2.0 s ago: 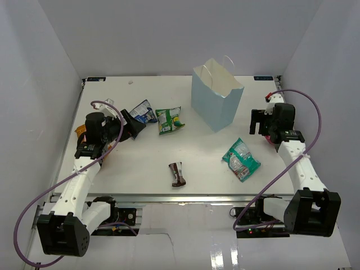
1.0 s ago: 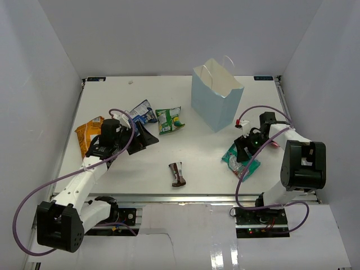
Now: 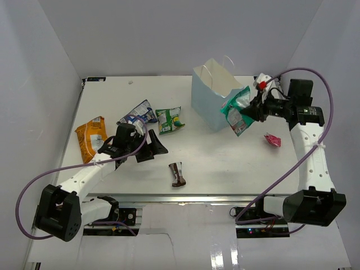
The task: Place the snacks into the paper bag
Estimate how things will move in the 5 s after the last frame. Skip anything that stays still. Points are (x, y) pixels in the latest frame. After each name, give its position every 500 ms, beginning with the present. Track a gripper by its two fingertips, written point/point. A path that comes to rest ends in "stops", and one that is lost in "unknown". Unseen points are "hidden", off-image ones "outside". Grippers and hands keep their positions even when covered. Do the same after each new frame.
teal snack pouch: (238, 111) (222, 65) (218, 73) hidden hidden hidden hidden hidden hidden hidden hidden
brown snack bar: (177, 174) (177, 174) (177, 174) (177, 174) (177, 175) (177, 171) (183, 141) (205, 73) (214, 59) (218, 52) (217, 49)
robot's left gripper: (154, 157)/(167, 151) (159, 160)/(172, 155) (160, 161)/(173, 156) (165, 164)/(179, 159) (170, 170)/(183, 167) (176, 170)/(178, 170) (185, 135)/(187, 135) (207, 53)/(210, 52) (213, 52)/(215, 51) (217, 44)/(218, 44) (213, 45)/(216, 44)
robot's right gripper: (240, 111)/(242, 108) (225, 63)/(228, 62) (222, 64)/(225, 63) (216, 75)/(232, 65) (233, 113)/(247, 102) (236, 124)/(250, 115) (237, 125)/(251, 116) (238, 129)/(252, 121) (238, 135)/(251, 127) stops

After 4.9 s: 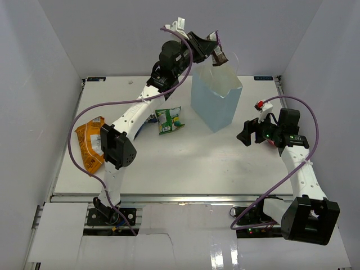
small pink candy packet: (273, 140) (273, 140) (273, 140) (273, 140) (272, 140) (263, 91) (239, 82) hidden hidden hidden hidden
robot's left gripper: (214, 43)/(216, 42) (209, 58)/(220, 53) (171, 72)/(187, 71) (146, 141)/(160, 136) (149, 143)/(162, 137) (151, 144)/(164, 138) (151, 144)/(164, 138) (153, 142)/(166, 135) (163, 122)/(177, 117) (164, 116)/(177, 115) (169, 117)/(170, 117)
robot's right gripper: (237, 136)/(251, 129) (240, 136)/(255, 130) (258, 135)/(273, 126) (266, 144)/(276, 136) (269, 144)/(272, 143) (260, 90)/(262, 89) (221, 67)/(223, 66) (216, 75)/(226, 68) (240, 112)/(250, 105) (235, 140)/(244, 133) (227, 145)/(233, 136)

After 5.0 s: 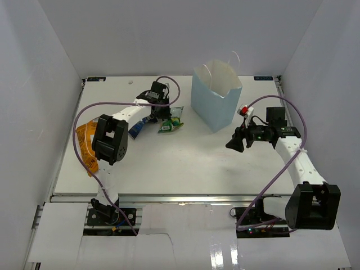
green snack bag: (171, 119) (170, 137) (171, 151) (173, 156) (174, 144) (187, 98) (220, 45) (225, 72) hidden hidden hidden
robot's left gripper: (170, 118)/(170, 118) (168, 142)/(168, 142) (169, 153)/(169, 153) (168, 154)/(171, 153) (157, 144)/(167, 144) (140, 137)/(153, 132) (142, 138)/(155, 132) (142, 141)/(155, 134) (137, 135)/(150, 128) (133, 119)/(146, 119) (139, 117)/(150, 123)
robot's right gripper: (225, 145)/(231, 136) (196, 149)/(204, 141) (176, 147)/(185, 143) (173, 146)/(175, 145) (173, 138)/(173, 137) (184, 88)/(185, 87) (222, 42)/(223, 40) (224, 69)/(225, 67) (218, 74)/(229, 62) (224, 121)/(229, 108) (223, 139)/(226, 126)

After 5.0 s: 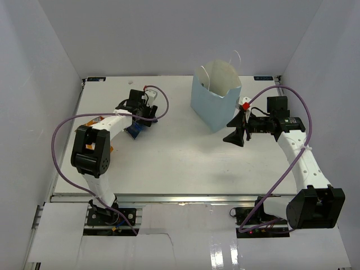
blue chip bag: (138, 119) (138, 118) (153, 122) (166, 144) (170, 154) (169, 157) (177, 104) (207, 46) (218, 44) (215, 60) (214, 83)
robot's left gripper: (138, 117)/(150, 122) (138, 117)/(140, 118) (152, 121)/(152, 121) (167, 146)/(167, 146) (168, 149)/(168, 149) (163, 147)/(167, 149) (135, 119)/(151, 123) (133, 123)/(148, 124) (134, 128)/(149, 128) (136, 129)/(151, 129) (136, 130)/(151, 130)
robot's right gripper: (223, 139)/(226, 125) (222, 139)/(225, 126) (213, 156)/(211, 140) (189, 143)/(185, 122) (179, 147)/(173, 132) (178, 144)/(178, 144) (190, 104)/(190, 104) (232, 32)/(232, 32) (238, 52)/(239, 52) (231, 67)/(232, 67) (224, 79)/(230, 77)

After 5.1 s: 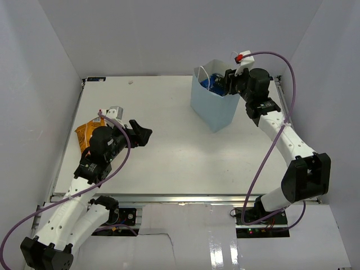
orange chip bag: (93, 143) (93, 143) (93, 143) (94, 144) (96, 145) (104, 144) (131, 139) (144, 142) (146, 136) (149, 136) (156, 134)
robot's left gripper: (136, 130)/(151, 130) (132, 132)/(147, 126) (94, 127)/(107, 115) (88, 126)/(103, 121) (91, 130)/(99, 128) (104, 128)/(105, 128) (127, 124)/(127, 124) (135, 129)/(135, 129) (135, 123)/(135, 123) (136, 124)/(136, 124) (134, 126)/(136, 115)
robot's right gripper: (222, 79)/(231, 77) (221, 79)/(234, 71) (221, 111)/(230, 97) (219, 140)/(226, 128) (218, 141)/(225, 129) (215, 145)/(220, 132) (188, 145)/(192, 134) (158, 143)/(170, 133) (155, 152)/(167, 139) (155, 148)/(161, 142) (160, 139)/(160, 139)

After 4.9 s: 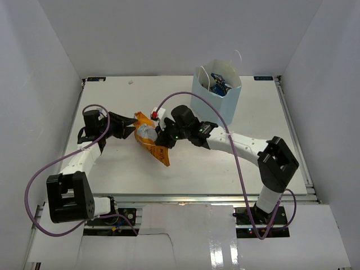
orange chip bag: (151, 138) (174, 121) (210, 68) (224, 52) (225, 51) (220, 57) (218, 63) (218, 72) (218, 81) (218, 78) (215, 75)
robot's left gripper: (135, 127)/(137, 119) (123, 118)/(130, 108) (123, 135)/(132, 125) (124, 142)/(133, 132) (125, 144)/(133, 134) stops
robot's right gripper: (156, 143)/(156, 143) (171, 117)/(171, 117) (207, 53)/(207, 53) (224, 33)/(225, 33) (223, 35)/(223, 34) (215, 50)/(215, 50) (214, 54)/(214, 54) (216, 65)/(216, 65) (219, 77)/(219, 77) (222, 74)/(222, 73) (216, 72)/(216, 71)

